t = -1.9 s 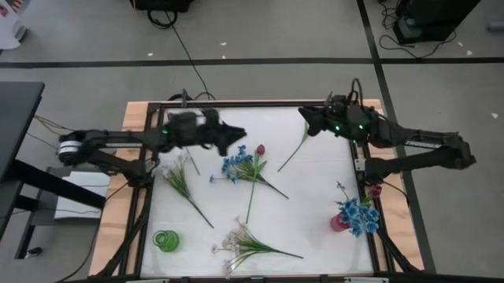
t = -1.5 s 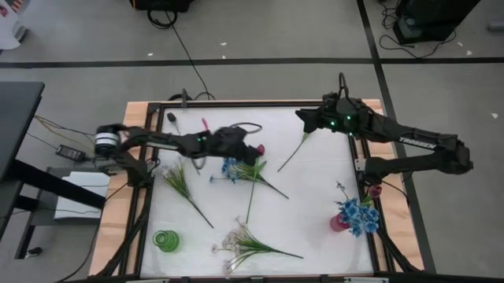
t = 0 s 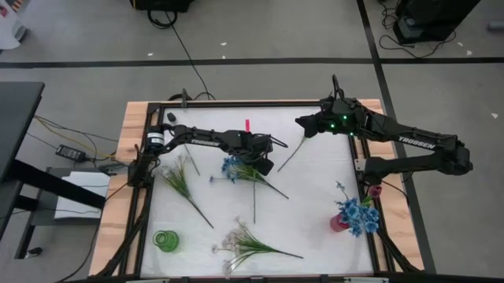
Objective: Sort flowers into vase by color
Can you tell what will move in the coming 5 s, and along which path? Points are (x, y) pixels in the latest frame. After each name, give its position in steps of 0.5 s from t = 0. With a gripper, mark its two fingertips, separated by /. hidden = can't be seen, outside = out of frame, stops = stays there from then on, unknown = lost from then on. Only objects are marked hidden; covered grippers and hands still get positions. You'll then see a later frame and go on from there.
red tulip: (255, 175) (253, 168) (268, 123) (277, 119) (287, 116) (291, 116) (300, 118) (320, 122) (347, 121) (365, 125) (370, 137)
robot's left gripper: (255, 161)/(258, 163) (261, 157)/(261, 158) (272, 115)/(272, 115) (289, 106)/(289, 107) (292, 109)/(292, 109) (294, 111)/(294, 112) (285, 102)/(287, 108) (263, 108)/(265, 116) (253, 124)/(256, 133) (253, 130)/(254, 138) (252, 131)/(253, 138)
robot's right gripper: (296, 120)/(300, 118) (295, 119)/(299, 118) (297, 116)/(299, 113) (291, 124)/(291, 119) (287, 127)/(286, 121) (282, 125)/(282, 124) (287, 124)/(288, 124) (310, 126)/(310, 126) (333, 130)/(333, 129) (351, 130)/(351, 130) (351, 120)/(352, 119)

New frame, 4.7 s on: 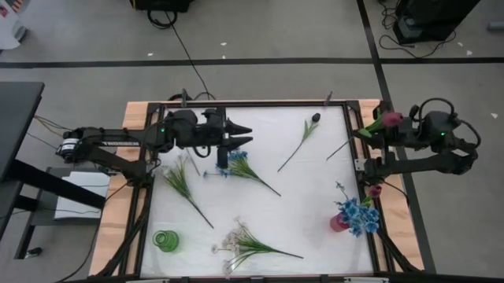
red tulip: (370, 129) (370, 142) (370, 155) (373, 167) (378, 178) (383, 189) (384, 193) (381, 195) (377, 195) (375, 197) (373, 199)
robot's right gripper: (352, 133)/(352, 132) (349, 124)/(349, 123) (348, 156)/(348, 156) (366, 176)/(366, 176) (367, 190)/(366, 189) (369, 200)/(368, 200) (371, 205)/(370, 205) (366, 208)/(365, 207) (372, 209)/(364, 205) (372, 208)/(370, 208) (375, 210)/(367, 208)

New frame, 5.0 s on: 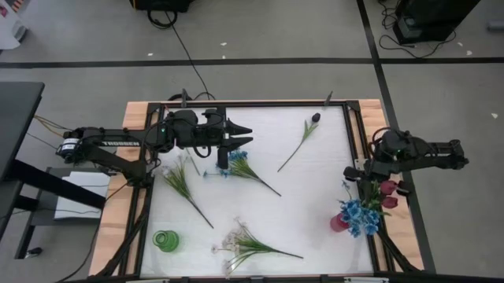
red tulip: (373, 199) (381, 197) (365, 204) (366, 204) (368, 203) stops
robot's right gripper: (375, 210)/(367, 208) (396, 207)/(374, 202) (382, 210)/(362, 205) (393, 208)/(371, 203) (387, 186)/(368, 172) (352, 148)/(344, 131) (322, 137)/(319, 122) (276, 134)/(280, 124) (260, 164)/(264, 154) (248, 174)/(252, 163) (250, 175)/(253, 167)

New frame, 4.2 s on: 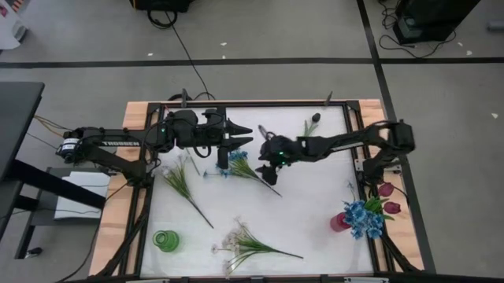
blue flower bunch: (239, 167) (241, 166) (243, 165) (259, 148) (275, 129) (283, 120) (282, 121) (280, 122) (278, 121) (282, 117) (288, 114)
robot's right gripper: (255, 170)/(258, 159) (247, 176)/(251, 165) (252, 172)/(253, 169) (264, 153)/(264, 153) (286, 136)/(287, 136) (292, 131)/(292, 131) (292, 134)/(292, 134) (290, 134)/(290, 134) (289, 134)/(289, 133) (292, 130)/(292, 129) (298, 127)/(298, 127)

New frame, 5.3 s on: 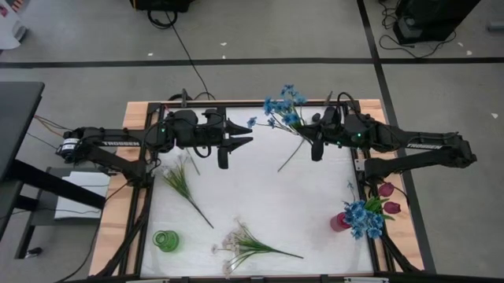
blue flower bunch: (288, 114) (295, 111) (302, 108) (314, 105) (336, 109) (361, 123) (358, 155) (340, 153) (307, 136) (297, 142) (292, 149)
robot's right gripper: (298, 128)/(298, 128) (300, 128)/(300, 127) (310, 122)/(311, 122) (320, 118)/(320, 118) (337, 125)/(337, 125) (350, 137)/(350, 136) (351, 168)/(350, 168) (343, 165)/(342, 165) (309, 144)/(309, 144) (299, 157)/(300, 157) (300, 165)/(305, 160)

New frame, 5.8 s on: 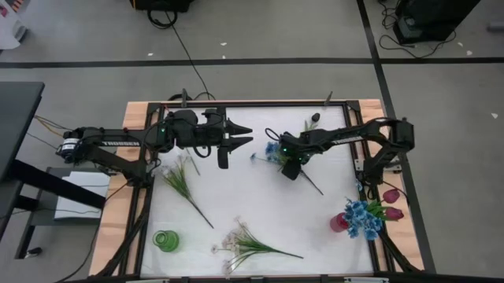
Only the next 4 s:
blue flower bunch: (283, 160) (287, 149) (306, 147) (332, 167) (341, 178) (342, 187) (346, 197) (355, 206) (355, 210)
robot's right gripper: (291, 167)/(295, 161) (293, 157)/(293, 157) (305, 153)/(305, 153) (327, 181)/(327, 180) (339, 192)/(339, 192) (338, 204)/(337, 204) (341, 209)/(340, 208) (347, 213)/(347, 213) (347, 217)/(346, 216)

